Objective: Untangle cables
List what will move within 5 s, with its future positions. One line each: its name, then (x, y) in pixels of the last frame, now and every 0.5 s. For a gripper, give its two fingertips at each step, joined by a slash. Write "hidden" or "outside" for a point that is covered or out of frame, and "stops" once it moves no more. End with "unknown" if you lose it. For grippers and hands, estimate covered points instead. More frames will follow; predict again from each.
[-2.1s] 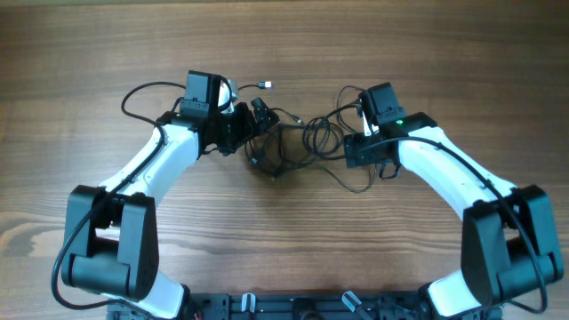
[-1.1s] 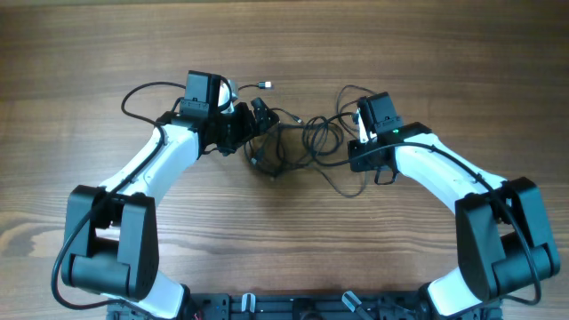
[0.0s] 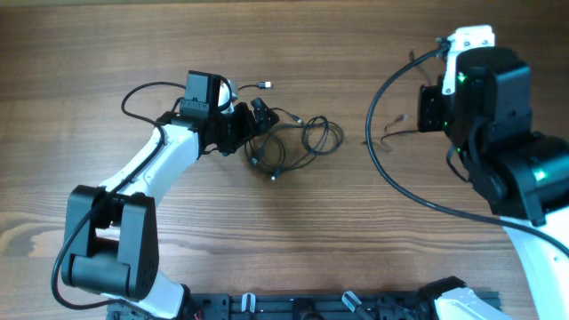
thin black cable: (409, 117) (403, 124) (394, 150) (389, 164) (389, 164) (389, 164) (388, 166) (387, 173) (378, 151) (368, 141) (361, 145)
robot's right gripper: (440, 79)/(441, 79) (431, 70)/(432, 70) (397, 84)/(449, 82) (370, 131)/(410, 118) (358, 153)/(390, 144) (343, 182)/(369, 170) (341, 195)/(359, 185) (359, 195)/(359, 195) (360, 119)/(361, 119) (353, 114)/(394, 109) (361, 121)/(399, 119)

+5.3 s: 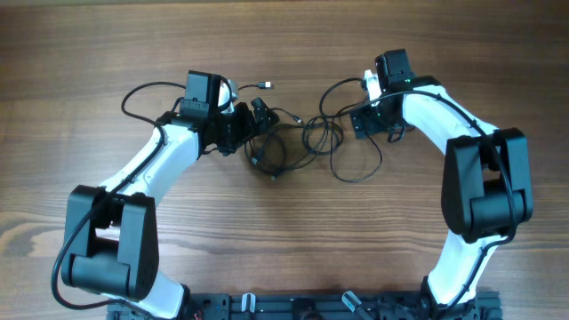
thin black cable: (356, 148) (391, 153) (391, 155) (375, 143) (358, 155) (357, 160) (369, 163) (375, 149) (392, 125) (409, 122) (410, 130)
robot's right gripper: (359, 129)/(391, 120) (397, 147)/(397, 147) (395, 146)/(395, 146) (383, 120)/(384, 120) (335, 142)/(362, 126) (329, 153)/(362, 134) (346, 149)/(355, 143) (356, 150)/(357, 150) (438, 83)/(439, 83) (485, 76)/(486, 76) (405, 106)/(418, 106)

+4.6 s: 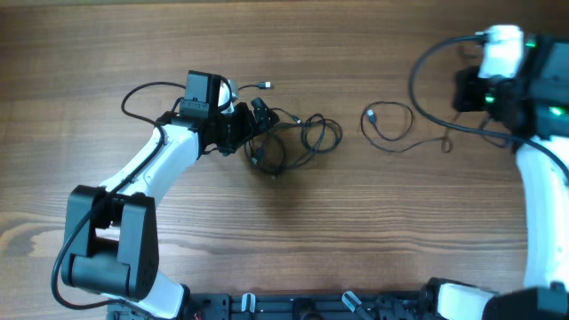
thin black cable: (413, 123) (409, 133) (405, 143) (400, 154) (400, 154) (400, 154) (402, 149) (405, 140) (404, 138) (403, 146) (404, 148)
robot's right gripper: (454, 77)/(454, 77) (390, 115)/(424, 113) (382, 130)/(415, 131) (399, 134)/(408, 135) (382, 135)/(420, 135) (371, 147)/(408, 140) (388, 137)/(389, 137) (407, 114)/(407, 114) (372, 120)/(376, 118) (352, 136)/(386, 119) (369, 142)/(376, 139)

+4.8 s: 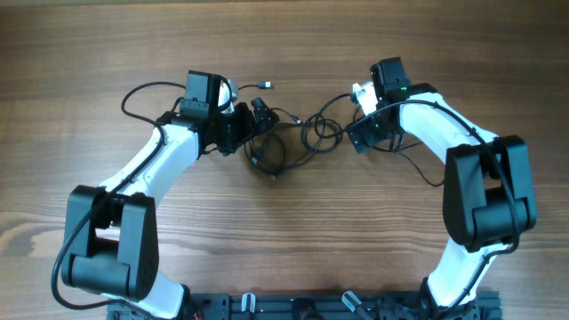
thin black cable: (403, 146) (412, 145) (448, 132) (489, 148) (530, 164) (563, 177) stops
robot's left gripper: (249, 138)/(278, 120) (249, 138)/(278, 120) (249, 138)/(278, 120) (249, 138)/(278, 120) (249, 138)/(278, 120) (249, 138)/(278, 120) (249, 138)/(278, 120) (249, 138)/(278, 120) (249, 138)/(278, 119) (289, 133)/(317, 122) (295, 122)/(321, 111)
robot's right gripper: (355, 142)/(388, 125) (377, 141)/(377, 141) (451, 74)/(452, 74) outside outside outside (501, 79)/(540, 103) (343, 111)/(364, 116) (327, 115)/(357, 127) (344, 120)/(373, 135) (398, 132)/(419, 152)

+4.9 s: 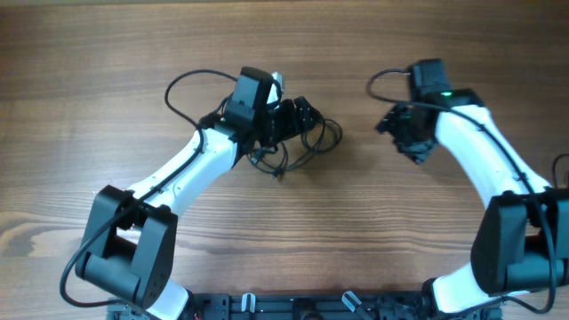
black USB cable: (300, 145) (300, 145) (300, 145) (300, 145) (300, 145) (300, 144) (300, 143) (300, 142) (306, 140) (320, 137) (333, 133)
robot's left gripper: (295, 128)/(320, 117) (310, 118)/(331, 113) (308, 131)/(331, 128) (303, 121)/(322, 118) (305, 120)/(327, 117) (304, 127)/(324, 126) (300, 135)/(300, 135) (302, 130)/(302, 130) (301, 132)/(301, 132) (304, 128)/(304, 128) (205, 125)/(205, 125)
robot's right gripper: (384, 132)/(406, 151) (411, 136)/(432, 155) (410, 136)/(432, 154) (410, 135)/(432, 154) (410, 135)/(432, 154) (410, 135)/(432, 154) (401, 131)/(425, 150) (354, 124)/(362, 137) (306, 130)/(316, 143) (301, 147)/(301, 147) (398, 125)/(399, 126)

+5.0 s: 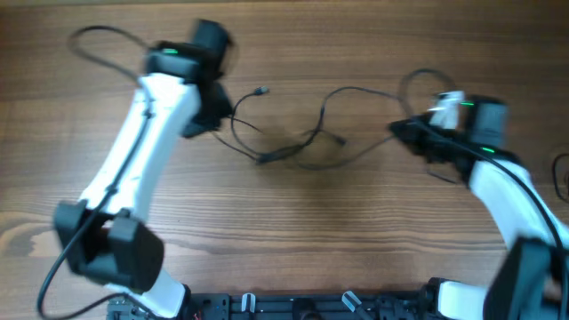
black cable with silver plug: (256, 135) (219, 133) (170, 153) (179, 163) (234, 156) stops
black USB cable: (333, 133) (400, 152) (420, 169) (404, 175) (394, 178) (393, 176) (392, 175) (384, 162) (421, 106) hidden hidden
robot's left gripper: (205, 125)/(205, 125) (110, 130)/(110, 130) (65, 150)/(65, 150) (147, 110)/(147, 110) (212, 93)/(213, 92) (218, 100)/(220, 99) (216, 109)/(237, 100) (214, 114)/(256, 98) stops
robot's right gripper: (398, 125)/(399, 126) (483, 128)/(483, 128) (508, 129)/(508, 129) (431, 118)/(431, 118) (366, 154)/(390, 160) (378, 152)/(416, 166) (386, 159)/(409, 192) (388, 169)/(388, 169) (415, 98)/(416, 98) (528, 22)/(529, 22) outside

